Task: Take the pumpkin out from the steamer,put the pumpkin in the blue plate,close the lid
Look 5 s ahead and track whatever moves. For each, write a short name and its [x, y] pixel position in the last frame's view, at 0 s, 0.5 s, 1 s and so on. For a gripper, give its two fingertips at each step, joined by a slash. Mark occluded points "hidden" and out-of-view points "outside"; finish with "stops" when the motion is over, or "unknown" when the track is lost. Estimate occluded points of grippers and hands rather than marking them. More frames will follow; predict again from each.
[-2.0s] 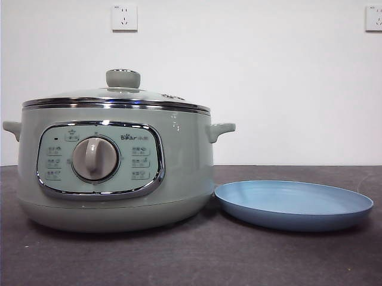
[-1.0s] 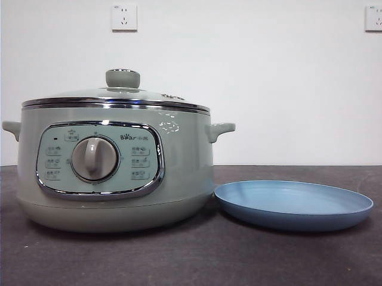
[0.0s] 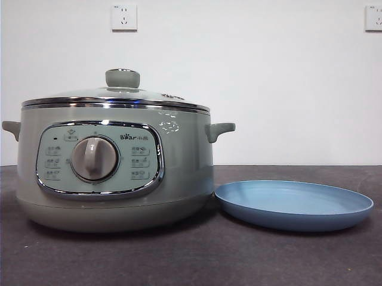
glass steamer lid with knob: [116, 95] [116, 95] [116, 95] [116, 95] [116, 95] [116, 95] [103, 70] [65, 22] hidden hidden hidden
left gripper: outside [20, 12]/[42, 0] [75, 29]/[107, 2] [108, 82]/[142, 68] [109, 88]/[144, 83] [112, 87]/[141, 85] [96, 54]/[127, 50] outside outside outside outside
right gripper: outside outside [376, 4]/[381, 21] [377, 7]/[381, 23] [377, 7]/[381, 23] [376, 7]/[381, 23] [339, 0]/[368, 10] [263, 0]/[302, 28] [179, 5]/[227, 43] [103, 69]/[161, 89] [84, 137]/[142, 148]

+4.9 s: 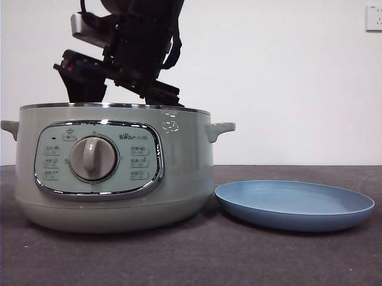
glass steamer lid with knob: hidden hidden hidden hidden hidden [33, 1] hidden [78, 44] [112, 88] [117, 94] [115, 94]
small orange pumpkin: hidden hidden hidden [311, 91] [296, 165] [304, 189] stops
left gripper: outside outside outside outside outside outside outside outside [108, 78]/[138, 77] [113, 85]/[142, 84] [110, 87]/[140, 86]
right gripper: [82, 137]/[143, 149] [93, 136]/[139, 145] [219, 83]/[266, 78] [283, 87]/[332, 76] [269, 159]/[318, 152] [272, 183]/[325, 178] [272, 126]/[330, 130] [311, 30]/[354, 46] [364, 3]/[381, 21] [368, 4]/[381, 22] [368, 4]/[381, 22]

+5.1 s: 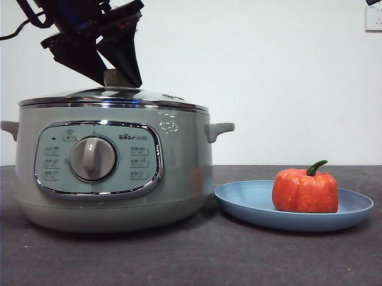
left gripper: [110, 87]/[140, 86] [98, 88]/[133, 87] outside [0, 43]/[15, 33] [0, 66]/[2, 57] outside outside outside outside outside outside
right gripper: [368, 4]/[381, 22] [371, 8]/[381, 25] outside [352, 12]/[381, 30] [352, 34]/[381, 51] [354, 37]/[381, 54] stops

